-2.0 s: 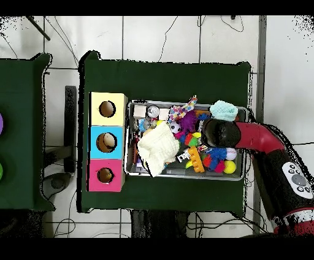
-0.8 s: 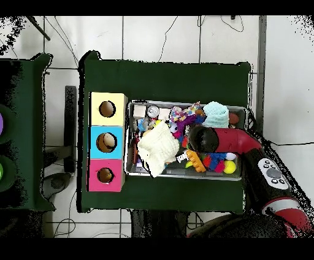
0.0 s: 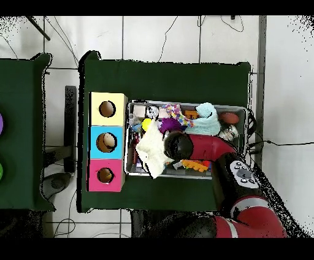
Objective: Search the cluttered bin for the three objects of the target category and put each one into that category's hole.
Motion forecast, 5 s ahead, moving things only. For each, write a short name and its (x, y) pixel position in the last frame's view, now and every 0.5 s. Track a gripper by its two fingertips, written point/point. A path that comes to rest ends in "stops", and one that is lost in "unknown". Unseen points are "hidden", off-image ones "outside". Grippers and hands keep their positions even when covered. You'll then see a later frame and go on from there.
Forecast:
light blue knitted cloth: (204, 123) (197, 125) (198, 125) (199, 126) (197, 129) (197, 130) (197, 130) (196, 129) (193, 128) (190, 128) (186, 128)
polka dot cloth: hidden hidden hidden hidden hidden (205, 149) (205, 149) (202, 147) (198, 144) (194, 143) (185, 143)
green and orange spiky ball: hidden hidden hidden hidden (184, 148) (184, 148) (184, 148) (183, 148) (182, 148) (179, 148) (177, 149)
gripper: (171, 133)/(179, 136) (162, 135)/(170, 138) (163, 135)/(171, 138) (177, 139)/(186, 143) (202, 144)/(210, 149) (219, 142)/(227, 147) (220, 146)/(228, 150) (213, 141)/(221, 144) (200, 136)/(208, 139) (196, 136)/(204, 138) (184, 140)/(192, 142)

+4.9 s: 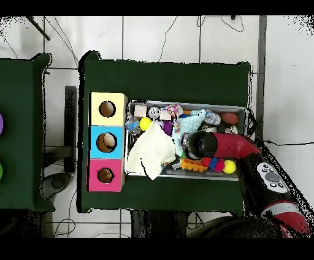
light blue knitted cloth: (186, 128) (183, 130) (181, 131) (181, 131) (180, 131) (183, 131) (186, 130) stops
polka dot cloth: (185, 143) hidden hidden hidden hidden (180, 151) (192, 163) (202, 166) (203, 156) stops
blue spiky ball: (212, 157) hidden hidden hidden hidden (210, 147) stops
gripper: (187, 140)/(195, 142) (173, 134)/(182, 136) (171, 137)/(180, 140) (171, 137)/(179, 141) (166, 137)/(174, 141) (168, 139)/(176, 144) (198, 166)/(206, 171) (208, 186)/(216, 192) (219, 199)/(226, 203) (222, 185)/(230, 188) (220, 178)/(227, 180)

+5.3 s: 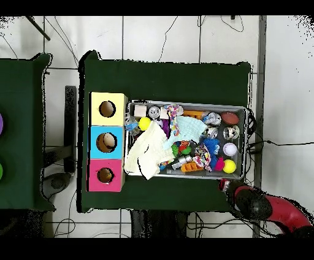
polka dot cloth: (203, 156) (203, 156) (203, 156) (203, 156) (203, 156) (203, 156) (202, 156) (201, 155) (200, 155) (197, 153) (200, 149)
orange toy brick: (192, 167) (192, 167) (192, 167) (192, 167) (192, 167) (192, 167) (192, 167) (191, 166) (189, 166) (184, 168) (175, 169)
yellow ball: (229, 167) (229, 167) (229, 167) (229, 167) (229, 167) (229, 167) (229, 166) (228, 166) (226, 165) (220, 165) (228, 165)
pink spiky ball: (219, 164) (219, 164) (219, 164) (219, 164) (219, 164) (219, 164) (218, 164) (217, 163) (216, 163) (210, 164) (200, 162)
gripper: (219, 178)/(227, 180) (219, 178)/(227, 180) (224, 179)/(232, 181) (234, 182)/(243, 185) (245, 175)/(255, 178) (239, 172)/(248, 175) (229, 170)/(237, 172) (220, 169)/(228, 171) (217, 168)/(225, 170) (207, 168)/(215, 169) (189, 164)/(198, 164)

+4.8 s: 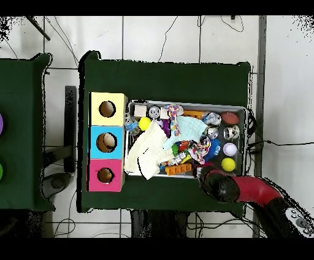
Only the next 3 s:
orange toy brick: (178, 169) (170, 170) stops
blue spiky ball: (212, 147) (212, 148) (212, 148) (213, 148) (214, 148) (217, 144) (216, 138)
pink spiky ball: (205, 163) (194, 161) (194, 161) (195, 161) (200, 159) (211, 154) (218, 150)
gripper: (196, 166)/(204, 166) (184, 163)/(193, 163) (184, 163)/(193, 163) (186, 162)/(194, 162) (190, 161)/(198, 161) (203, 159)/(211, 159) (213, 158)/(221, 158)

